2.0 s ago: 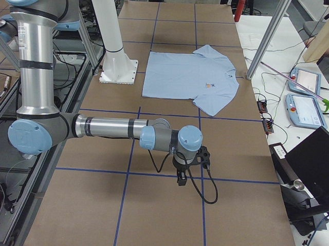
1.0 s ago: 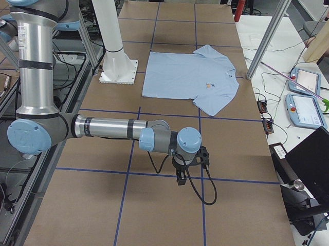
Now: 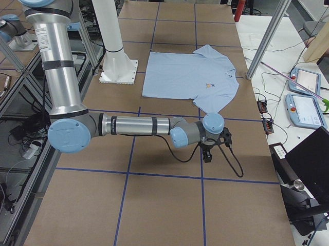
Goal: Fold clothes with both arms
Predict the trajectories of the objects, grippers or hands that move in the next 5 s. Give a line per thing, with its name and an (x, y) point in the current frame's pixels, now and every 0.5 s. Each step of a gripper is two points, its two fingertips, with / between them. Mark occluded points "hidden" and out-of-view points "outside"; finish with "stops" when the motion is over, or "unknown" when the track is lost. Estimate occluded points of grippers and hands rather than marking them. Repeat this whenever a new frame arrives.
robot's left gripper: outside/(185, 1) outside/(186, 1) outside/(187, 1) outside/(187, 1) outside/(187, 1) outside/(187, 1) outside/(187, 1) outside/(186, 1) outside/(186, 1) outside/(187, 1) (196, 9)/(193, 11)
robot's right gripper: (200, 144)/(203, 160) (214, 115)/(215, 129) (214, 104)/(211, 116) (215, 108)/(212, 118) (215, 111)/(212, 119) (213, 115)/(213, 116) (213, 112)/(213, 112) (213, 92)/(213, 92) (214, 86)/(214, 86) (214, 82)/(213, 84) (214, 73)/(210, 82)

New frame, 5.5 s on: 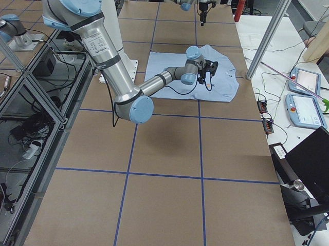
robot's left gripper: (204, 26)/(202, 29) (205, 42)/(204, 46) (206, 44)/(205, 47) (207, 44)/(207, 47) (207, 44)/(207, 47) (207, 46)/(207, 47) (208, 46)/(208, 46) (207, 51)/(207, 51) (208, 57)/(208, 57) (210, 59)/(210, 59) (205, 58)/(206, 59)
robot's right gripper: (209, 71)/(205, 83) (206, 71)/(202, 82) (206, 69)/(202, 81) (206, 70)/(202, 82) (206, 71)/(202, 83) (205, 72)/(201, 84) (206, 72)/(202, 84) (206, 74)/(201, 86) (205, 77)/(200, 89) stops

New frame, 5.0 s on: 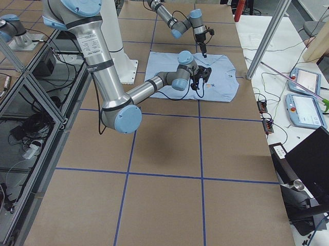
robot's left gripper: (204, 57)/(205, 59) (190, 50)/(191, 51) (186, 49)/(187, 50) (186, 49)/(187, 50) (186, 49)/(187, 50) (186, 49)/(187, 50) (186, 49)/(187, 50) (186, 49)/(187, 50) (186, 49)/(187, 50) (186, 49)/(187, 49) (175, 47)/(177, 49)
robot's right gripper: (203, 77)/(199, 89) (179, 81)/(173, 91) (157, 86)/(150, 94) (147, 89)/(140, 97) (146, 92)/(140, 99) (146, 93)/(141, 98) (145, 93)/(141, 98) (145, 93)/(141, 98) (143, 95)/(142, 96) (143, 95)/(143, 95) (143, 91)/(143, 91)

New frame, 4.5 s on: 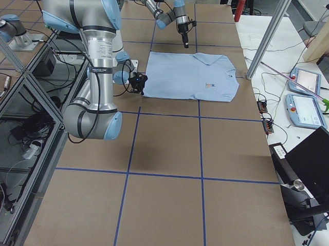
robot's left gripper: (186, 49)/(187, 49) (176, 47)/(177, 49) (160, 48)/(162, 52) (151, 52)/(153, 56) (150, 53)/(152, 56) (150, 53)/(150, 54) (149, 53)/(149, 53) (147, 50)/(147, 50) (145, 41)/(145, 41) (153, 37)/(153, 37) (168, 38)/(168, 38)
robot's right gripper: (143, 95)/(143, 95) (143, 91)/(143, 91) (145, 89)/(145, 89) (145, 88)/(145, 88) (145, 88)/(145, 88) (145, 88)/(145, 88) (143, 85)/(143, 85) (136, 80)/(136, 80) (136, 77)/(136, 77) (147, 74)/(147, 74) (166, 75)/(166, 75)

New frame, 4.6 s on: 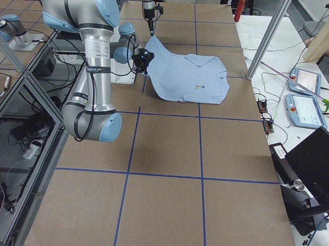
light blue T-shirt: (186, 76) (190, 77) (194, 77) (199, 78) (200, 78) stops
robot's left gripper: (155, 37)/(155, 37) (173, 39)/(173, 39) (190, 44)/(190, 44) (203, 47)/(203, 47) (207, 51)/(207, 51) (208, 52)/(208, 52) (209, 52)/(209, 52) (210, 51)/(210, 51) (210, 51)/(211, 51) (211, 52)/(211, 52) (211, 48)/(213, 51)
robot's right gripper: (151, 73)/(151, 73) (170, 75)/(170, 75) (192, 81)/(192, 81) (207, 87)/(207, 87) (212, 93)/(212, 93) (213, 98)/(213, 98) (214, 100)/(214, 100) (215, 98)/(215, 98) (215, 99)/(215, 99) (217, 96)/(216, 97) (218, 87)/(213, 94)

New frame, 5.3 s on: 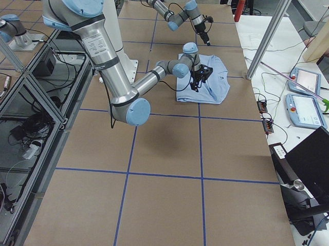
light blue T-shirt: (202, 79) (202, 79) (202, 79) (202, 79) (192, 82) (182, 84) (171, 87) (165, 88) (160, 88) stops
robot's left gripper: (206, 45)/(209, 47) (204, 43)/(207, 44) (204, 42)/(207, 43) (204, 41)/(207, 42) (204, 41)/(207, 42) (204, 41)/(207, 41) (201, 42)/(205, 42) (190, 48)/(193, 47) (174, 54)/(177, 54) (167, 58)/(171, 60) (166, 59)/(169, 62)
robot's right gripper: (205, 84)/(199, 92) (190, 88)/(182, 95) (184, 93)/(177, 100) (182, 97)/(177, 101) (179, 99)/(179, 99) (174, 95)/(174, 95) (140, 86)/(140, 86) (118, 80)/(118, 81) (132, 77)/(126, 83) (154, 79)/(145, 88) (157, 80)/(148, 88)

